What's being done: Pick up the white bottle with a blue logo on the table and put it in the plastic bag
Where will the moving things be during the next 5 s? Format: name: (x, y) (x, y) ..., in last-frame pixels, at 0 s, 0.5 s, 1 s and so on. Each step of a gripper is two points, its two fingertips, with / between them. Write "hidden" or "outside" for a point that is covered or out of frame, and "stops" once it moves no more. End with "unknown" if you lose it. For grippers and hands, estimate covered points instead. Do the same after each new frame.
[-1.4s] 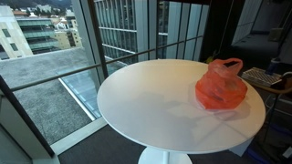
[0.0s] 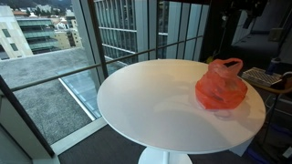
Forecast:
black robot gripper: (223, 26)/(245, 28) (223, 27)/(246, 29) (222, 31)/(245, 32) (220, 39)/(243, 41) (217, 48)/(240, 50) (214, 57)/(236, 59) (211, 63)/(233, 65) (212, 66)/(227, 68) (213, 67)/(221, 68) (214, 58)/(221, 59) (217, 48)/(225, 49)

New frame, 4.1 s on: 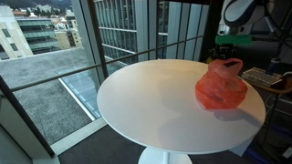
white bottle with blue logo: hidden (215, 62) (219, 57) (225, 49) (230, 41) (235, 52) (238, 62) (235, 67) (232, 68) (227, 70) (228, 74)
black robot gripper: (213, 67)/(220, 68) (214, 56)/(221, 57) (218, 47)/(226, 48) (224, 38)/(233, 39) (229, 30)/(240, 31) (234, 40)/(244, 42) (236, 50)/(246, 52) (233, 56)/(243, 58) (230, 58)/(240, 60) (225, 60)/(236, 61) (225, 64)/(236, 65)

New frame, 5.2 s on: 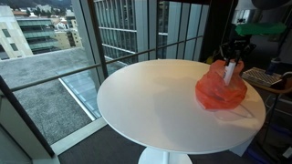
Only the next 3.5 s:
white bottle with blue logo: (229, 74) (232, 75) (236, 79) (235, 81) (233, 84) stops
black robot gripper: (226, 65)/(236, 66) (230, 66)/(240, 67) (234, 70)/(244, 71) (232, 72)/(242, 73) (231, 75)/(241, 76) (230, 76)/(241, 77) (227, 70)/(246, 72) (226, 66)/(249, 68)

